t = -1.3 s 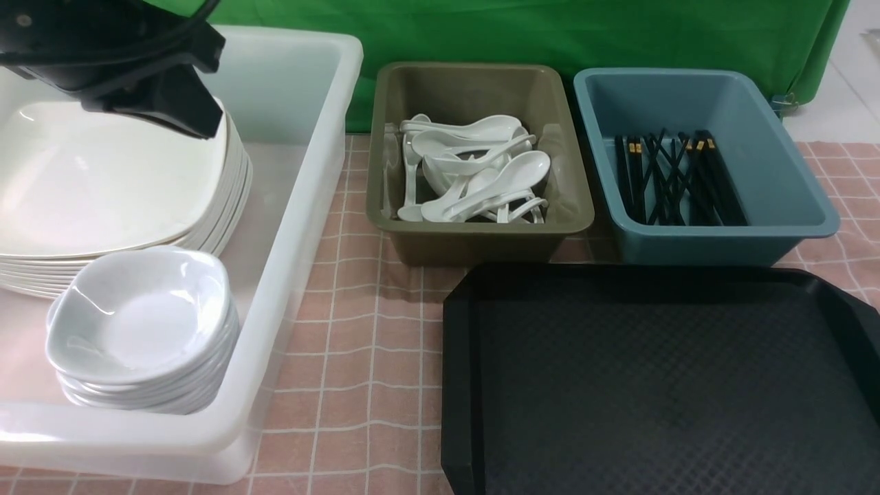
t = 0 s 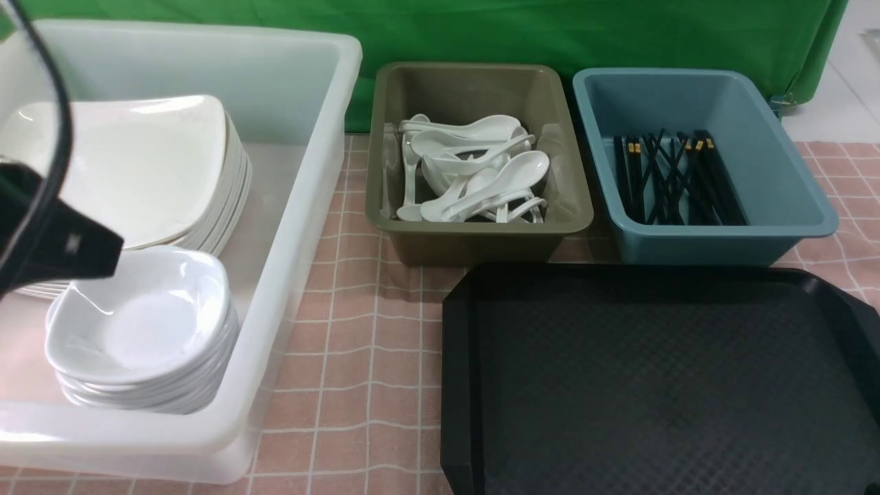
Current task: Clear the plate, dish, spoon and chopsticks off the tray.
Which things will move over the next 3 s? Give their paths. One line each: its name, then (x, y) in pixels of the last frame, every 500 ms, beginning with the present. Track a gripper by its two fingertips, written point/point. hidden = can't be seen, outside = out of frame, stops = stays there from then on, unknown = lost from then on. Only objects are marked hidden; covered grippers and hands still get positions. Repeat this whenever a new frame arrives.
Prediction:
robot's left gripper: (99, 253)/(100, 253) (13, 316)/(14, 316) (1, 321)/(2, 322) (11, 394)/(13, 394) (7, 433)/(8, 433) stops

